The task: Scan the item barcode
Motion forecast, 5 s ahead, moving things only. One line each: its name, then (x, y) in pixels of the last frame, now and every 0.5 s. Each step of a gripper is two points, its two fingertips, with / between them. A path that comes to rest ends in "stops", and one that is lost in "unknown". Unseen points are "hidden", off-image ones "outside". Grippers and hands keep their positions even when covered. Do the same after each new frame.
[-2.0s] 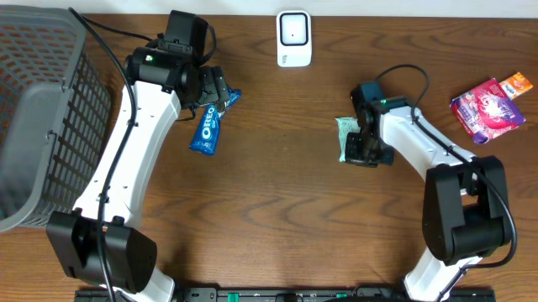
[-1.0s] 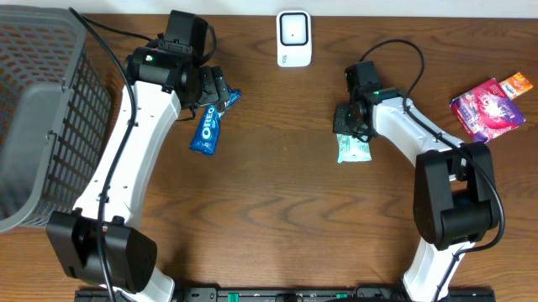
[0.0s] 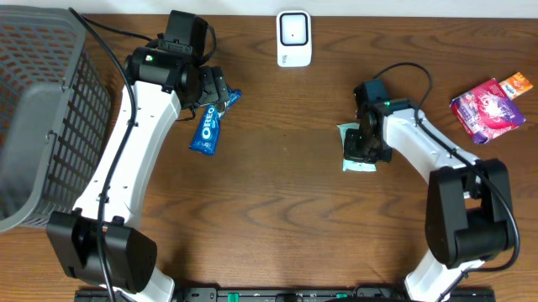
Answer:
mint green wipes packet: (357, 148) (357, 147) (357, 147) (356, 146) (355, 145) (338, 140) (319, 136) (332, 148) (332, 148) (331, 148) (327, 106)
right gripper: (346, 153)/(373, 158) (349, 132)/(375, 137) (335, 147)/(361, 147) (338, 150)/(359, 149) (342, 153)/(357, 150) (329, 144)/(338, 144) (316, 132)/(320, 137) (340, 136)/(346, 147) (333, 137)/(338, 142) (327, 146)/(326, 150) (323, 107)/(325, 110)

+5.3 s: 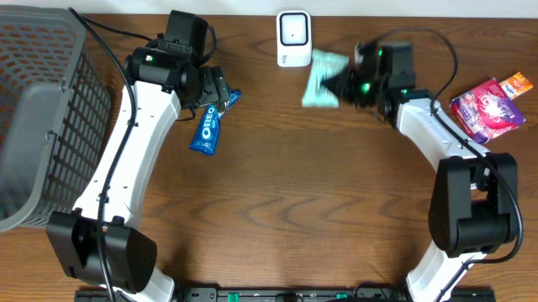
mint green wipes packet: (324, 79) (302, 42) (321, 32) (379, 46) (471, 50) (459, 65) (458, 75) stops
right gripper: (321, 81)/(324, 85) (298, 44)/(300, 47) (320, 33)/(322, 36) (383, 45)/(384, 49) (465, 52)/(467, 56) (458, 62)/(460, 66) (446, 62)/(450, 68) (346, 46)/(349, 52) (249, 61)/(253, 68) (230, 83)/(235, 95) (228, 93)/(231, 99)

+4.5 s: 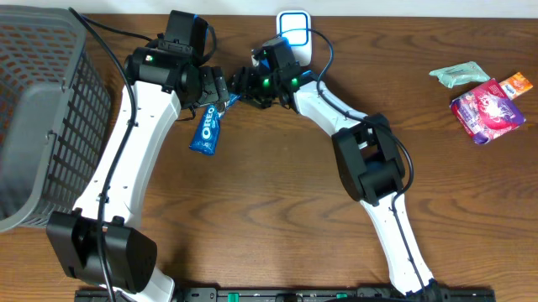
blue Oreo pack: (213, 121) (213, 122) (238, 125) (276, 130) (308, 135) (308, 135) (308, 143) (308, 136) (307, 129) (307, 126) (311, 133)
right gripper: (229, 85)/(235, 96) (228, 93)/(231, 99) (249, 99)/(251, 104) (286, 107)/(290, 111) (314, 118)/(322, 120) (291, 141)/(314, 138) (298, 154)/(316, 153) (299, 138)/(317, 137) (301, 122)/(317, 122) (300, 119)/(321, 120) (301, 138)/(323, 138)

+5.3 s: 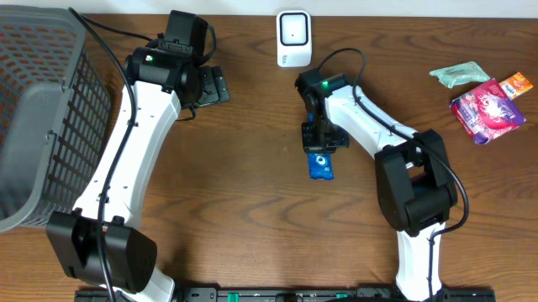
blue Oreo pack: (318, 143) (318, 143) (319, 143) (319, 141) (312, 133) (320, 140) (329, 147) stops
right gripper: (308, 148)/(328, 148) (297, 133)/(322, 132) (300, 140)/(321, 136) (305, 138)/(321, 134) (304, 125)/(312, 127) (330, 129)/(336, 137) (342, 141)/(353, 152) (333, 137)/(341, 150) (324, 126)/(326, 141) (325, 131)/(324, 138) (328, 139)/(326, 144)

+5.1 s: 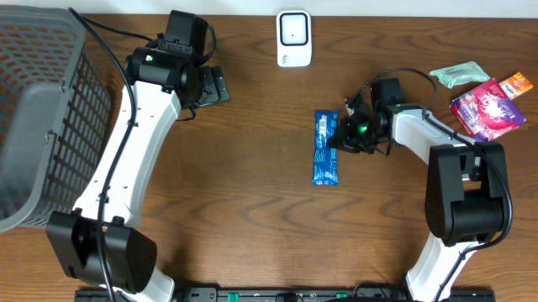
blue Oreo pack: (326, 147) (348, 144) (351, 144) (342, 144) (339, 143) (336, 143) (329, 124) (316, 60) (291, 56) (310, 49) (398, 82)
right gripper: (329, 140)/(327, 145) (341, 144)/(345, 144) (337, 153)/(349, 147) (324, 132)/(343, 127) (331, 123)/(342, 126) (335, 134)/(337, 140) (325, 119)/(325, 124) (307, 56)/(309, 60) (281, 52)/(283, 56) (301, 41)/(302, 46) (388, 47)/(385, 63)

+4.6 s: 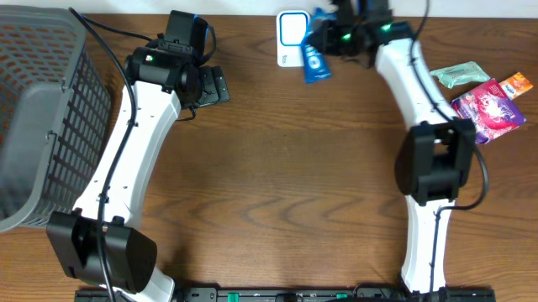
blue Oreo pack: (316, 46) (418, 91) (459, 109) stops
pink and purple packet: (488, 111) (494, 114) (496, 116) stops
right gripper: (307, 38)/(308, 43) (409, 50)/(404, 69) (458, 50)/(448, 76) (461, 57)/(448, 88) (431, 132)/(453, 143) (421, 202)/(491, 181) (417, 205)/(484, 188) (412, 207)/(477, 195) (403, 192)/(462, 185) (395, 178)/(450, 172) (390, 172)/(442, 164)

